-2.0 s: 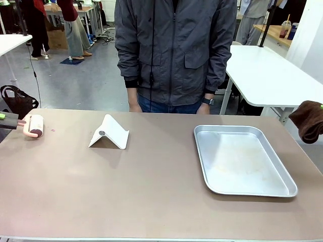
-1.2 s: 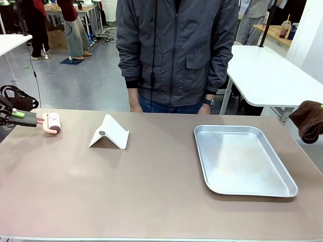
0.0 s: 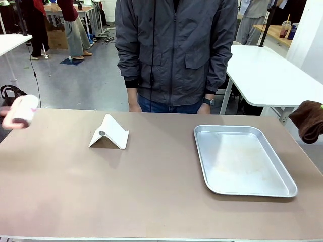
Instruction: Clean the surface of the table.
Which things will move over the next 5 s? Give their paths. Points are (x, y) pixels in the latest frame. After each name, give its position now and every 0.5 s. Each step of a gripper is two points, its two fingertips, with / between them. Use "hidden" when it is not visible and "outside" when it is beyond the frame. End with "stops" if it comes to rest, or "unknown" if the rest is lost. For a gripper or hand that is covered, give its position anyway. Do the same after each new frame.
pink lint roller with black handle: (11, 112) (8, 118) (4, 125) (1, 131) (2, 128) (3, 125) (14, 115) (57, 106) (87, 109) (98, 117) (109, 126)
brown folded towel: (308, 121) (308, 121) (308, 121) (308, 121) (301, 121) (294, 121) (263, 119) (214, 127) (192, 136) (186, 141) (181, 146)
small pink paper scrap: (34, 110) hidden hidden hidden hidden (2, 131) (30, 120) hidden hidden hidden hidden
robot's left gripper: outside outside outside outside outside outside outside (39, 94)/(39, 100) (95, 99)/(92, 103) (103, 112)/(99, 116) (102, 114)/(99, 118)
robot's right gripper: (319, 111)/(321, 108) (319, 111)/(321, 108) (320, 111)/(321, 108) (320, 111)/(321, 108) (320, 111)/(321, 108) (315, 112)/(317, 109) (270, 109)/(270, 106) (213, 113)/(212, 111) (184, 136)/(183, 134) (180, 139)/(179, 137) (180, 139)/(179, 137)

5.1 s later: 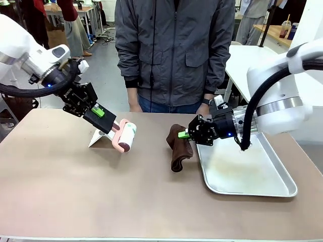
brown folded towel: (180, 147) (177, 148) (175, 149) (173, 150) (173, 150) (173, 151) (174, 152) (176, 153) (178, 154) stops
robot's left gripper: (103, 116)/(100, 120) (113, 111)/(108, 114) (111, 113)/(106, 115) (111, 114)/(106, 116) (111, 114)/(107, 116) (111, 116)/(106, 118) (115, 113)/(98, 118) (113, 112)/(95, 119) (105, 111)/(85, 118) (86, 111)/(68, 121) (69, 120)/(61, 134)
robot's right gripper: (179, 138)/(178, 137) (172, 143)/(171, 141) (173, 141)/(172, 140) (174, 141)/(173, 140) (174, 141)/(173, 140) (174, 141)/(173, 140) (181, 146)/(171, 134) (181, 147)/(171, 134) (185, 148)/(169, 136) (199, 137)/(179, 129) (209, 131)/(192, 112)

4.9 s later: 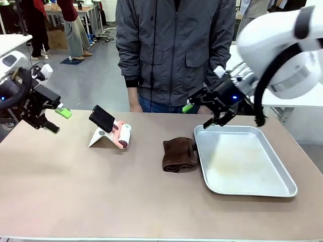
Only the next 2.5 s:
robot's left gripper: (70, 119)/(60, 132) (61, 110)/(62, 127) (39, 107)/(44, 128) (35, 106)/(41, 127) stops
robot's right gripper: (204, 128)/(186, 111) (240, 135)/(233, 108) (283, 135)/(288, 107) (282, 140)/(286, 113) stops

